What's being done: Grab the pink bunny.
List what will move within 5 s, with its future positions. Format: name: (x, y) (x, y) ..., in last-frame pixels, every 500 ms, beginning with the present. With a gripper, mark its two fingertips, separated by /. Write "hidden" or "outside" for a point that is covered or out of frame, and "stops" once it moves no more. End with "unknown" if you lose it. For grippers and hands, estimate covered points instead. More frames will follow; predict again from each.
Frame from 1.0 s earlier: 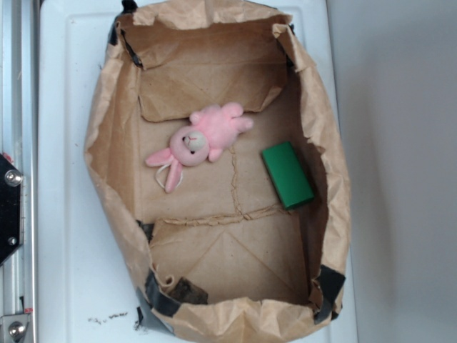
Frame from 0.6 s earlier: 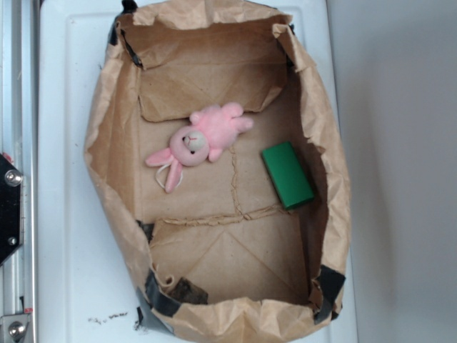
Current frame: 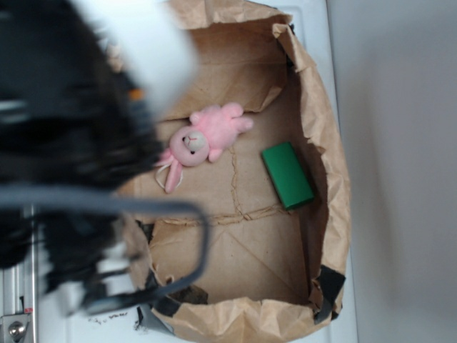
pink plush bunny: (201, 141) (201, 141) (201, 141) (201, 141) (201, 141) (199, 140) (197, 138) (195, 139) (193, 141) (166, 140) (159, 145)
robot's right gripper: (117, 117)/(133, 227) (205, 84)/(232, 167) (234, 77)/(259, 147) (231, 85)/(257, 147) (208, 99)/(242, 155) (214, 103)/(249, 156) (214, 102)/(248, 155) (216, 109)/(247, 160) (220, 119)/(243, 159) (213, 120)/(228, 163) (214, 130)/(224, 180)

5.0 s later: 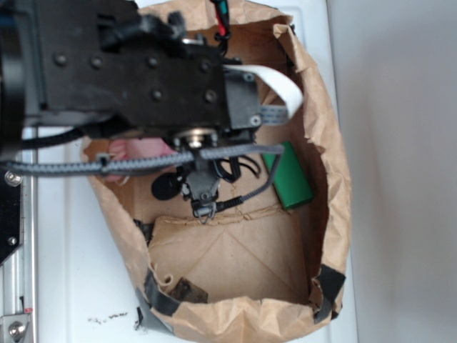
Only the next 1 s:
pink plush bunny: (159, 145) (160, 122) (174, 111)
robot's right gripper: (214, 130)/(224, 180) (216, 97)/(221, 157) (234, 69)/(242, 135)

